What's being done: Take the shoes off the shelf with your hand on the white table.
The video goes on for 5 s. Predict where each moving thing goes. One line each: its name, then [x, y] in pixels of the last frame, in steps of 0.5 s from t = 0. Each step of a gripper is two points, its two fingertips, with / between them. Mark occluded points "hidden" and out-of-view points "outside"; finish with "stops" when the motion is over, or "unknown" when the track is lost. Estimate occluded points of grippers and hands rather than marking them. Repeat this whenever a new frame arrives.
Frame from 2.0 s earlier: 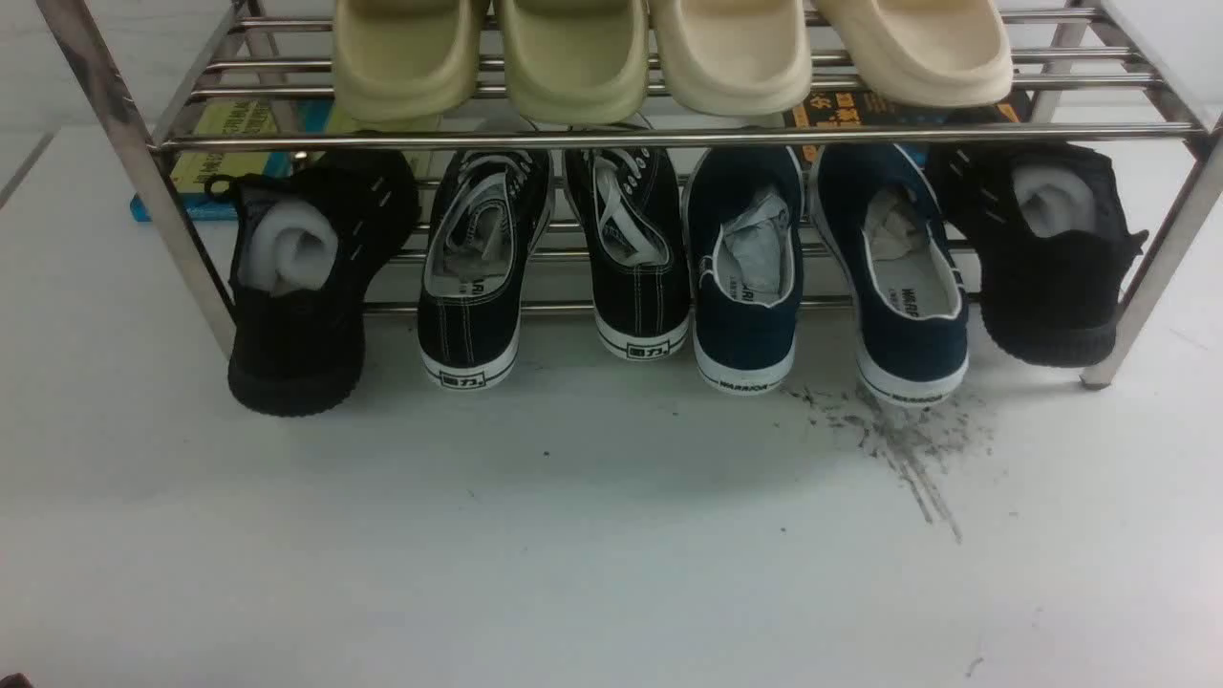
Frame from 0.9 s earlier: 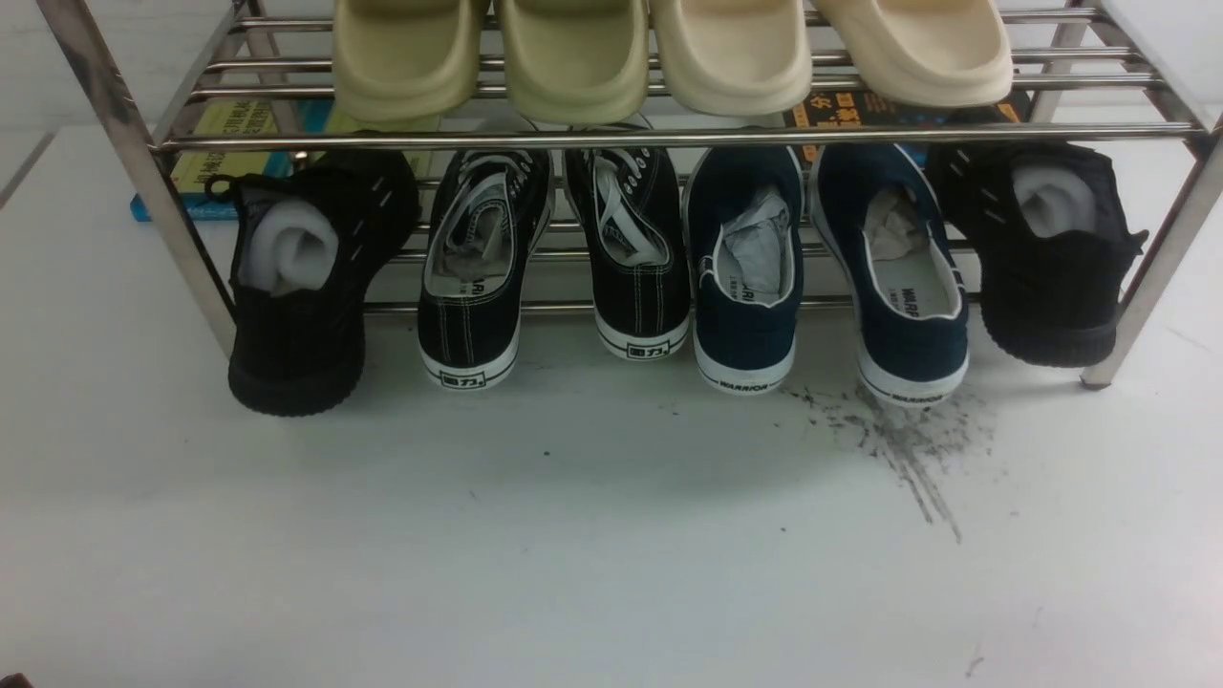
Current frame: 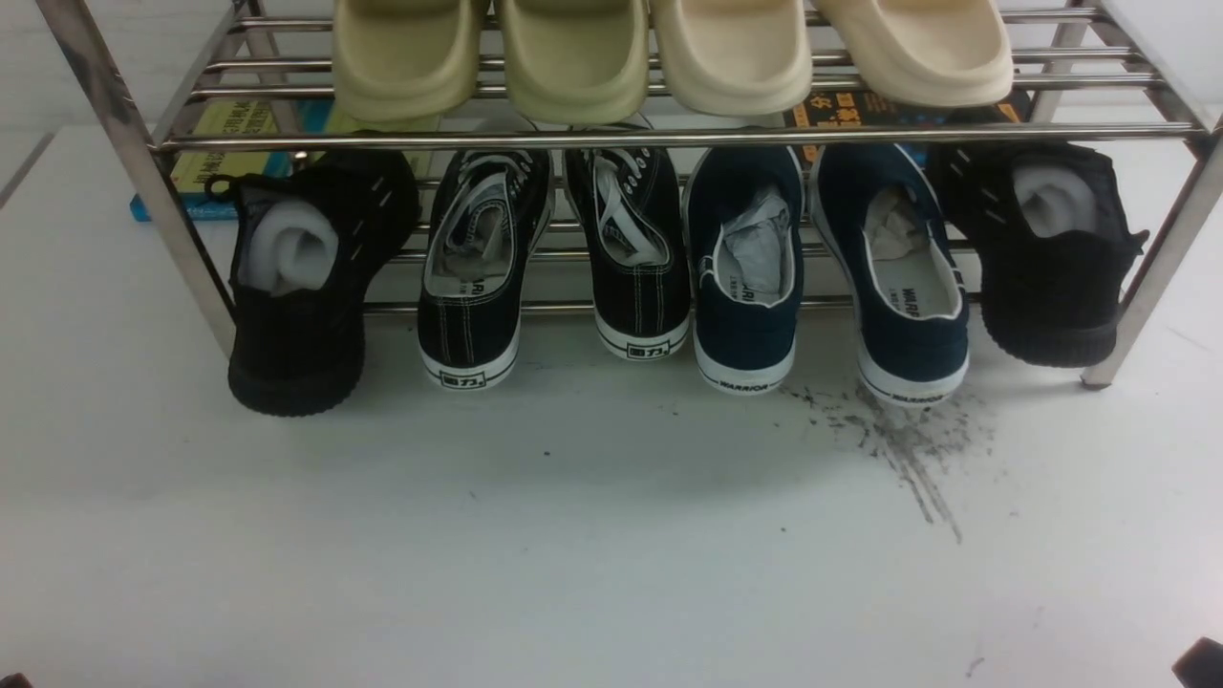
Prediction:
navy slip-on shoe: [892, 268] [892, 268] [892, 268] [892, 268] [900, 274] [935, 306] [971, 338] [978, 509] [945, 576] [896, 537] [848, 554]
robot's right gripper: [1173, 667]/[1188, 684] outside [1096, 509]/[1098, 509] [914, 369]/[918, 368] [865, 296]/[905, 287] [854, 312]/[884, 304] [938, 329]/[943, 328] [929, 540]/[935, 538] outside [853, 636]/[862, 634] [794, 668]/[806, 664]

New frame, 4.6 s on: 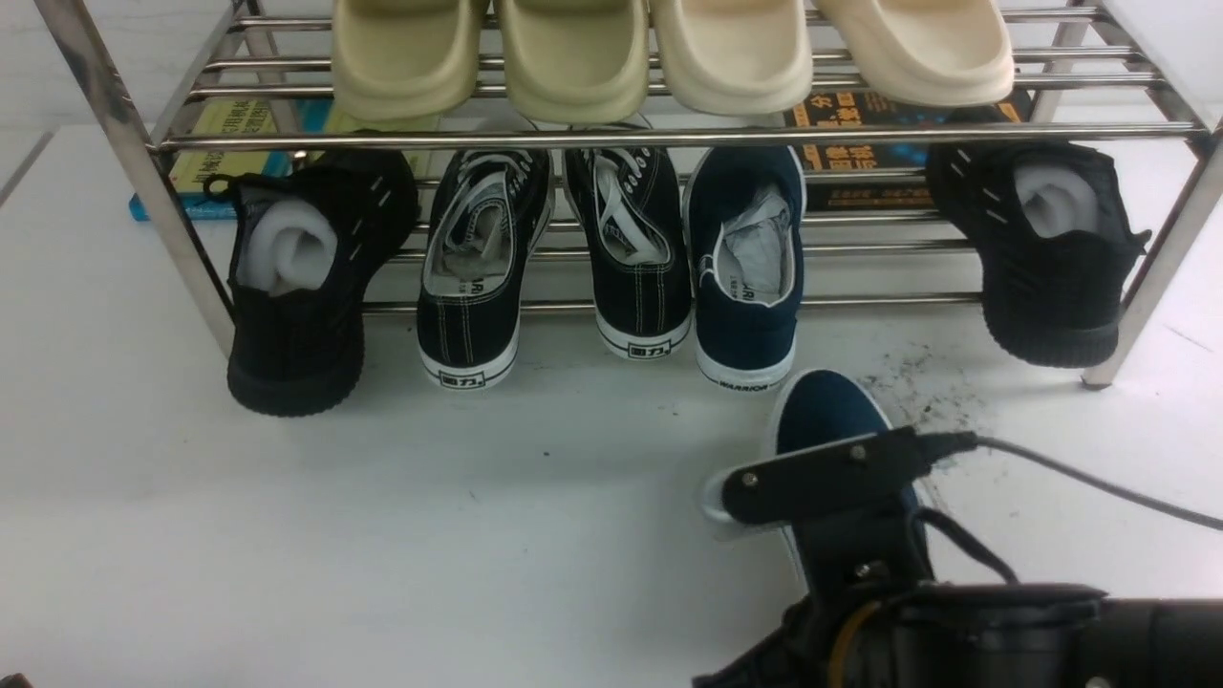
navy slip-on shoe: [856, 539] [846, 557] [835, 576] stops
navy slip-on shoe: [747, 260] [747, 260] [747, 260] [747, 260] [747, 260] [747, 260] [747, 260] [755, 258] [864, 340] [786, 477] [720, 545]
robot's right gripper: [815, 642]/[825, 640] [793, 667]/[807, 663] [756, 680]/[854, 643] [760, 328]/[795, 317] [709, 234]/[736, 230] [674, 247]/[738, 245] [684, 268]/[744, 271] [722, 261]/[730, 261] [812, 324]/[822, 322] [742, 436]/[755, 434] [665, 570]/[677, 567]

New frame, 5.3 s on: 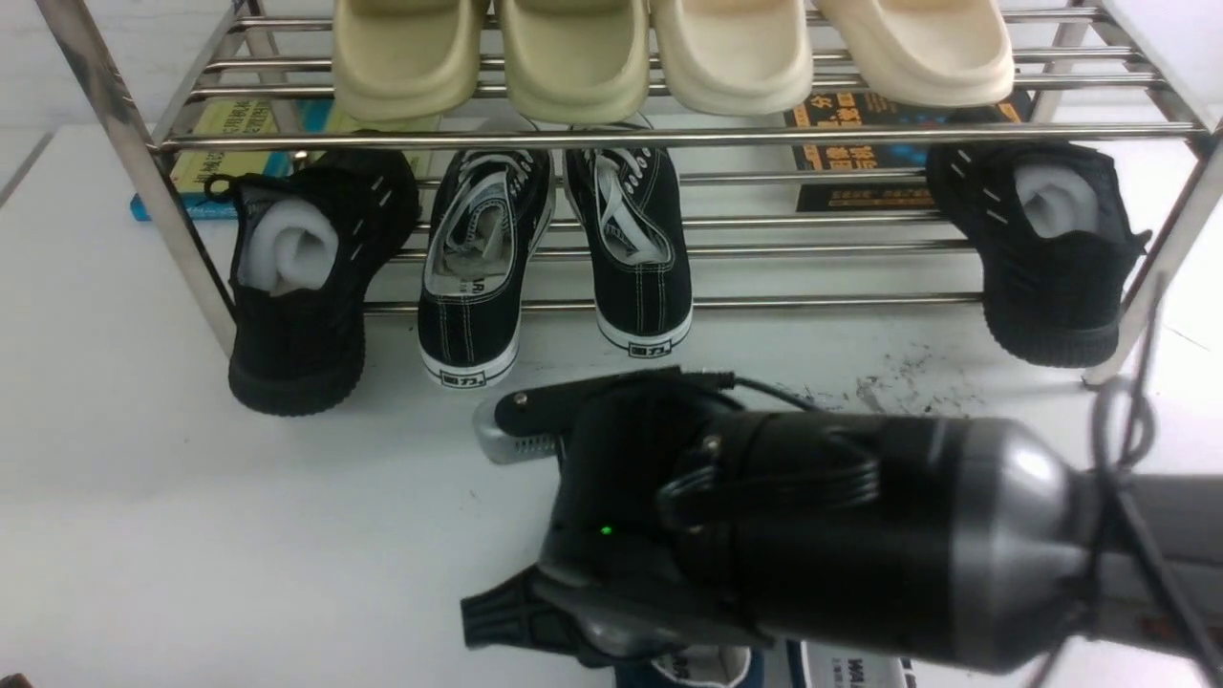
robot's right gripper: [619, 606]/[631, 604] [656, 559]/[671, 559] [608, 594]/[644, 596] [600, 570]/[658, 565] [604, 487]/[668, 471] [724, 336]/[786, 313] outside [1116, 602]/[1116, 602] [1068, 616]/[1069, 615] [1071, 616]/[1072, 613] [1208, 624]/[1213, 621]

